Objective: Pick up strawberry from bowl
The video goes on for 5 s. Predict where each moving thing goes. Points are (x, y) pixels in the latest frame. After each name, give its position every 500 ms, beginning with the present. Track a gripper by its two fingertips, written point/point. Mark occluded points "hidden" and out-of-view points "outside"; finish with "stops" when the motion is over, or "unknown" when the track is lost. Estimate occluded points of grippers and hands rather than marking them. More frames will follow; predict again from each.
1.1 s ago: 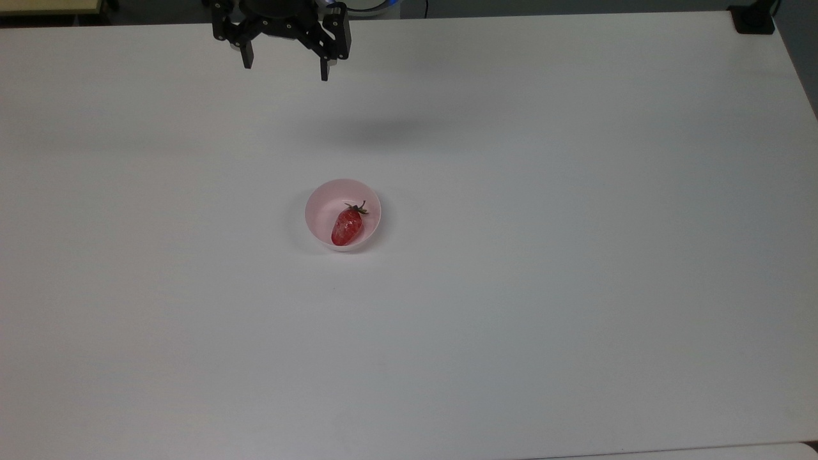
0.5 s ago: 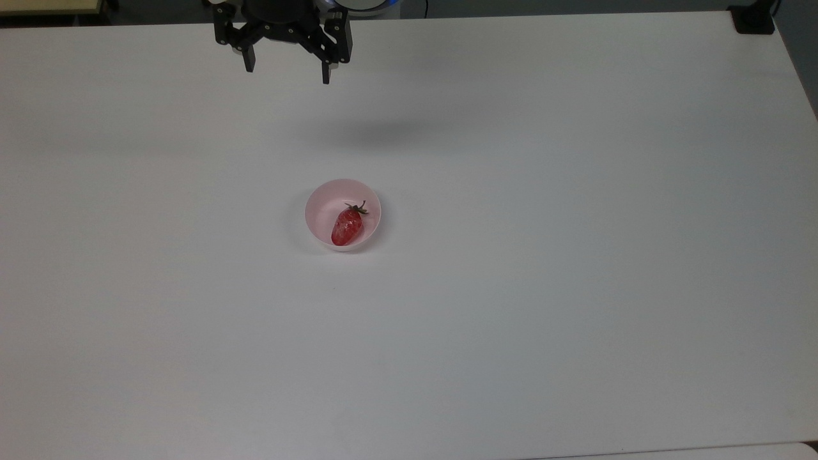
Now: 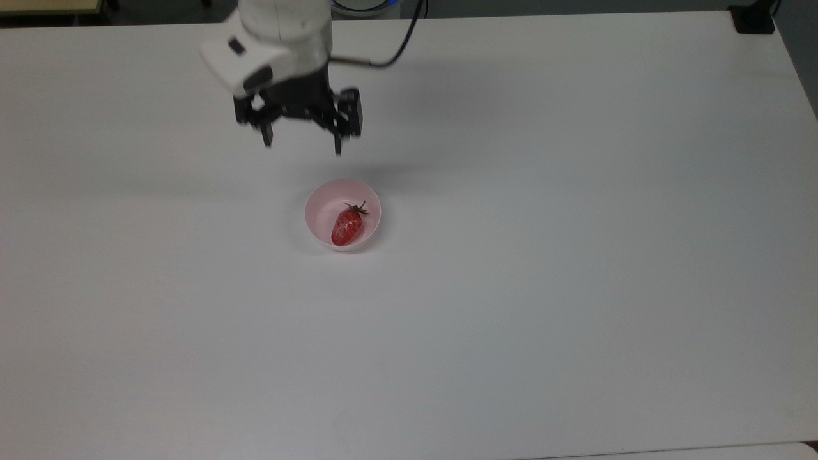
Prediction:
red strawberry: (349, 225) (349, 225) (350, 226) (349, 225) (349, 222) (350, 224) (350, 224) (344, 225) (338, 221) (321, 229) (309, 344)
gripper: (271, 141)/(334, 147) (299, 192)/(350, 191) (328, 221)/(366, 219) (332, 228)/(361, 225) (321, 216)/(352, 215) (309, 205)/(353, 202) (319, 216)/(364, 212) (333, 223)/(355, 221) (332, 220)/(355, 218) (282, 193)/(301, 192) (169, 186)/(189, 186)

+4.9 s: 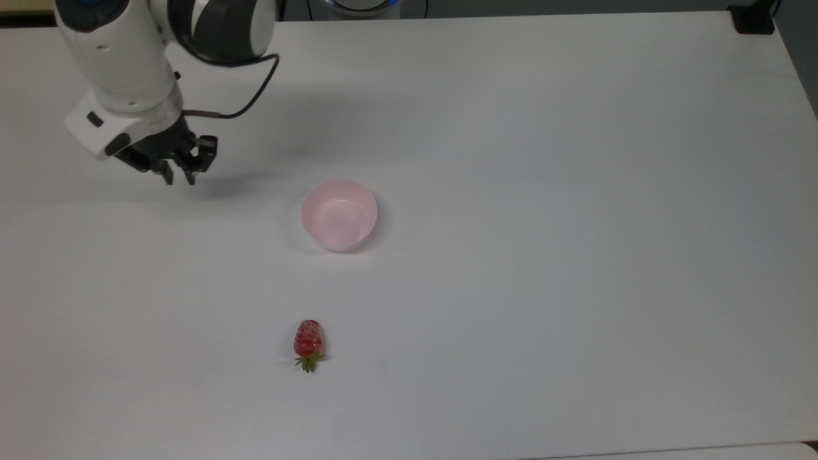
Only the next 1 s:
gripper: (173, 183)/(193, 183) (169, 193)/(201, 193) (176, 212)/(234, 216)

